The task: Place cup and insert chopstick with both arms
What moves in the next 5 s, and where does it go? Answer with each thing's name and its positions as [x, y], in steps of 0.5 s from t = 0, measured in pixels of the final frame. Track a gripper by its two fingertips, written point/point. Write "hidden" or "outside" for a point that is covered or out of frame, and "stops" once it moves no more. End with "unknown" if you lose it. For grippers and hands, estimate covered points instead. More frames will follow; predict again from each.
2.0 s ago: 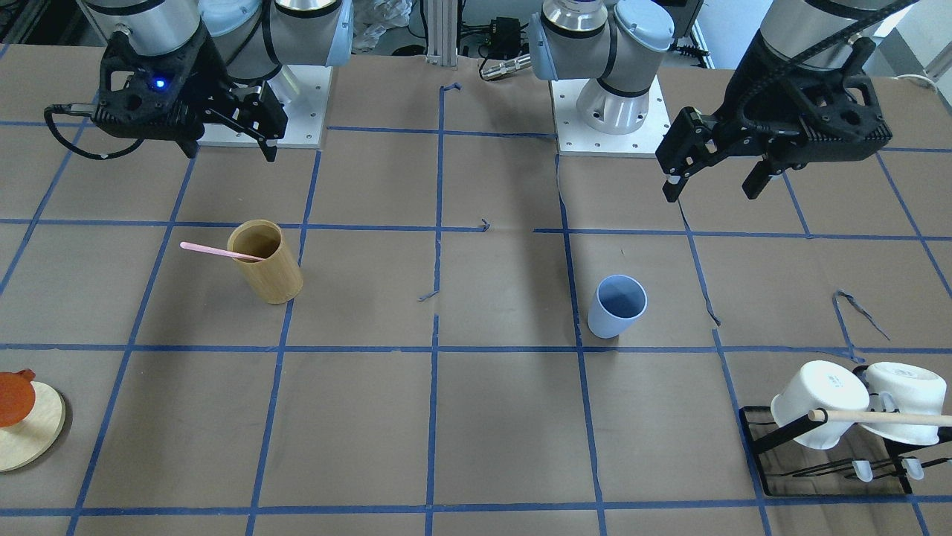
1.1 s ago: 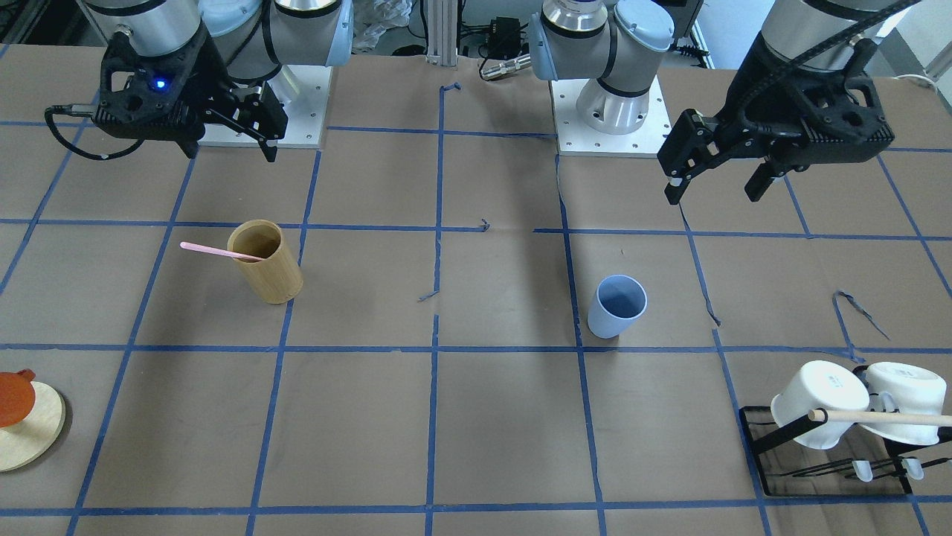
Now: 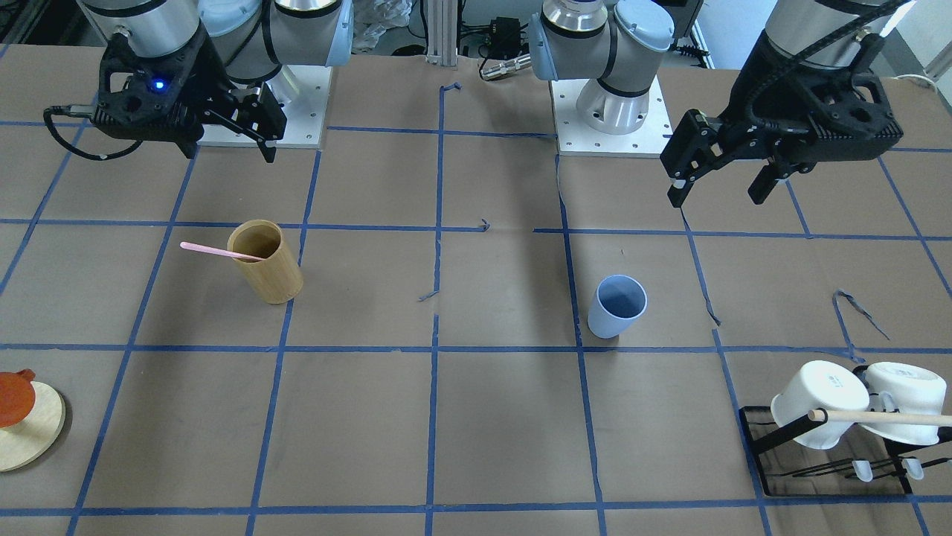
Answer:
light blue cup: [616, 305] [616, 305] [616, 305] [616, 305] [616, 305] [616, 305] [616, 306] [615, 306] [614, 307] [577, 315] [540, 323]
robot's left gripper: [750, 198]/[676, 202] [747, 198]/[674, 202] [750, 193]/[675, 196] [740, 191]/[667, 193] [725, 226]/[660, 229] [695, 280]/[639, 285] [672, 277]/[620, 282] [668, 293]/[617, 300] [655, 292]/[609, 298] [637, 305]/[627, 307] [597, 323]/[594, 324]
robot's right gripper: [270, 158]/[197, 154] [270, 158]/[198, 154] [265, 167]/[193, 161] [244, 228]/[179, 213] [230, 264]/[173, 244] [212, 266]/[162, 245] [208, 263]/[173, 248] [205, 262]/[179, 249] [201, 261]/[184, 252] [195, 258]/[190, 256] [190, 256]/[185, 253]

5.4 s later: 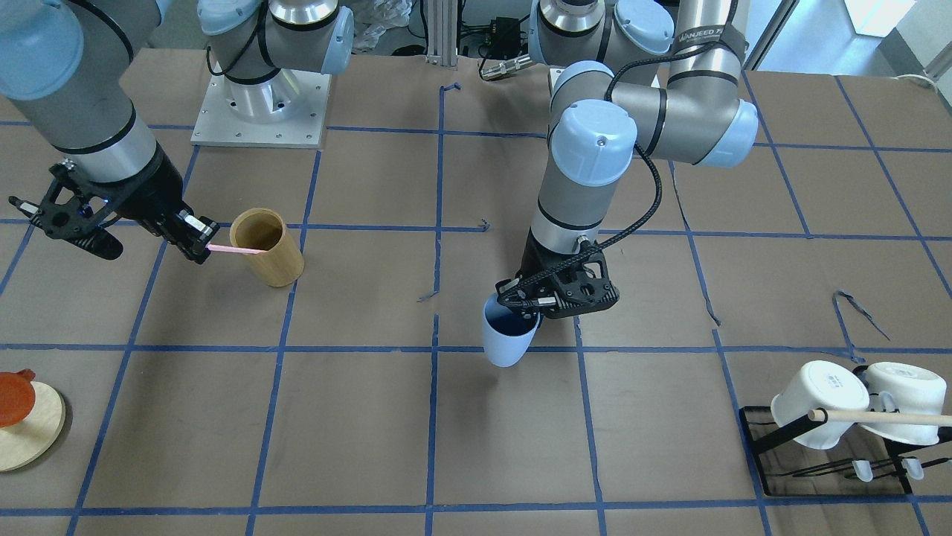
light blue cup: [509, 331] [484, 333] [459, 335] [439, 337] stops
pink chopstick: [236, 249] [231, 238] [226, 228] [221, 219] [272, 233] [333, 249] [380, 268] [417, 289] [425, 304] [428, 323] [431, 341]
robot's left gripper: [535, 323]/[532, 323] [497, 332]/[494, 333] [475, 333]/[472, 334] [461, 328]/[456, 329] [519, 327]/[467, 336] [690, 277]/[616, 280] [743, 208]/[671, 213] [715, 190]/[643, 193] [692, 188]/[617, 188] [697, 185]/[621, 186] [694, 180]/[619, 179]
robot's right gripper: [202, 257]/[197, 255] [201, 254]/[196, 252] [183, 235]/[177, 232] [169, 223]/[163, 220] [181, 218]/[174, 216] [280, 226]/[272, 225] [384, 255]/[376, 255] [416, 272]/[408, 272] [422, 291]/[415, 291] [423, 297]/[416, 297] [430, 299]/[407, 299]

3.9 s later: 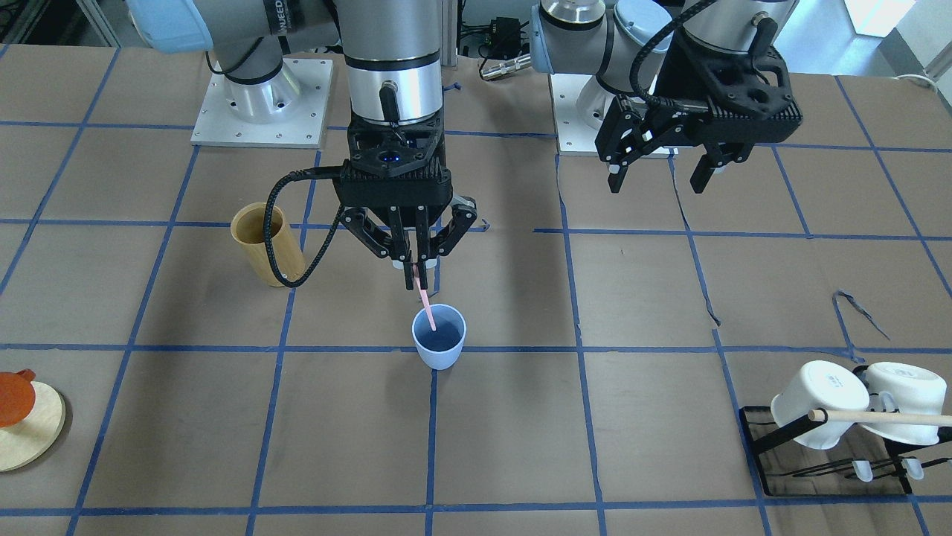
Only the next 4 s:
pink chopstick: [424, 299] [427, 318] [430, 336] [433, 351] stops
robot's left gripper: [692, 189]/[617, 190] [696, 185]/[620, 186] [696, 182]/[620, 182] [689, 176]/[615, 175] [694, 180]/[620, 179] [699, 182]/[625, 182] [698, 182]/[623, 182] [702, 183]/[628, 183] [711, 183]/[637, 184]
robot's right gripper: [421, 285]/[413, 285] [424, 297]/[416, 297] [425, 298]/[413, 298] [438, 290]/[368, 290] [364, 261]/[284, 258] [271, 211]/[192, 207] [257, 172]/[179, 170] [237, 175]/[158, 175] [236, 175]/[159, 172]

